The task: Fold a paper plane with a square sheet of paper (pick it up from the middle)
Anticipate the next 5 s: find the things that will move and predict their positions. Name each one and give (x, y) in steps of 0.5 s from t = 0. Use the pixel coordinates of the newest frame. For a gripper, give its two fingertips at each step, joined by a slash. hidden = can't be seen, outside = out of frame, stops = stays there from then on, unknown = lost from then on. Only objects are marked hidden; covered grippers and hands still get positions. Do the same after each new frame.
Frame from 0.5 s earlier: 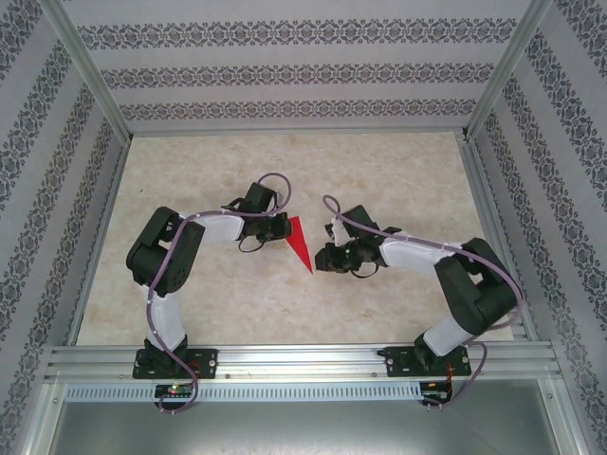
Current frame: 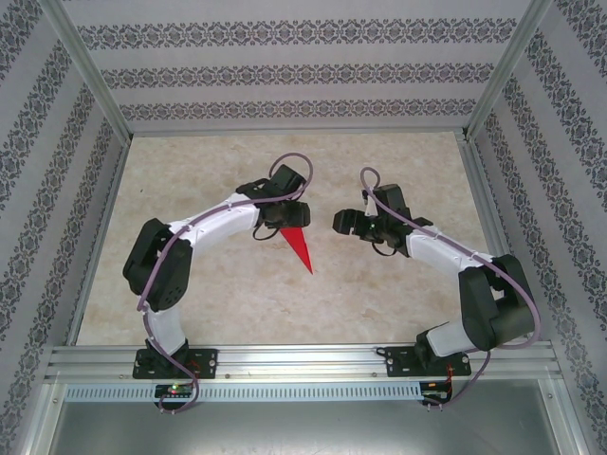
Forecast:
red folded paper plane: (297, 239) (297, 239) (297, 239) (300, 239) (316, 239) (314, 241) stops
robot's left gripper: (283, 221)/(302, 219) (283, 234)/(302, 235) (282, 239)/(292, 239) (290, 227)/(290, 227) (306, 236)/(306, 236) (304, 242)/(305, 242) stops
robot's right gripper: (335, 223)/(356, 229) (345, 227)/(366, 235) (345, 226)/(366, 235) (346, 225)/(366, 234) (338, 225)/(353, 231) (315, 240)/(324, 242) (315, 241)/(324, 243) (311, 243)/(319, 244) (309, 249)/(323, 251) (307, 261)/(320, 262) (306, 261)/(321, 262)

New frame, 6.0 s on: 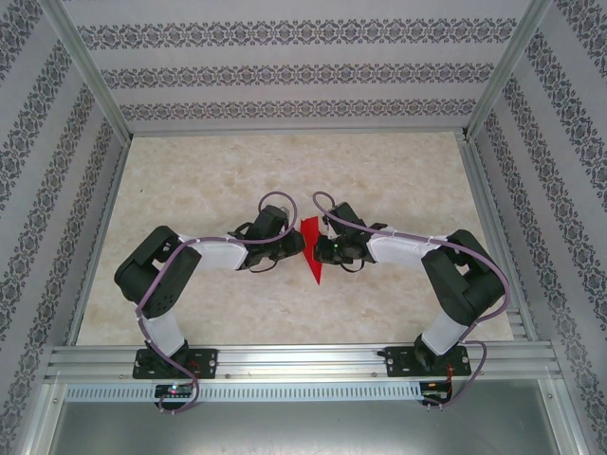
red folded paper plane: (312, 244) (322, 243) (326, 237) (322, 224) (318, 210) (317, 203) (321, 204) stops
robot's left gripper: (298, 245)/(302, 244) (267, 240)/(288, 232) (254, 245)/(281, 236) (250, 247)/(280, 238) (244, 250)/(275, 241) (241, 251)/(272, 242) (239, 248)/(271, 239) (194, 213)/(228, 202) (155, 229)/(189, 220) (170, 213)/(204, 211) (181, 210)/(212, 210)
robot's right gripper: (315, 256)/(317, 257) (332, 250)/(334, 250) (331, 253)/(336, 253) (329, 254)/(333, 253) (316, 216)/(318, 216) (321, 211)/(324, 211) (320, 215)/(326, 215) (343, 164)/(377, 170) (420, 202)/(453, 215) (411, 193)/(444, 201) (403, 199)/(435, 203)

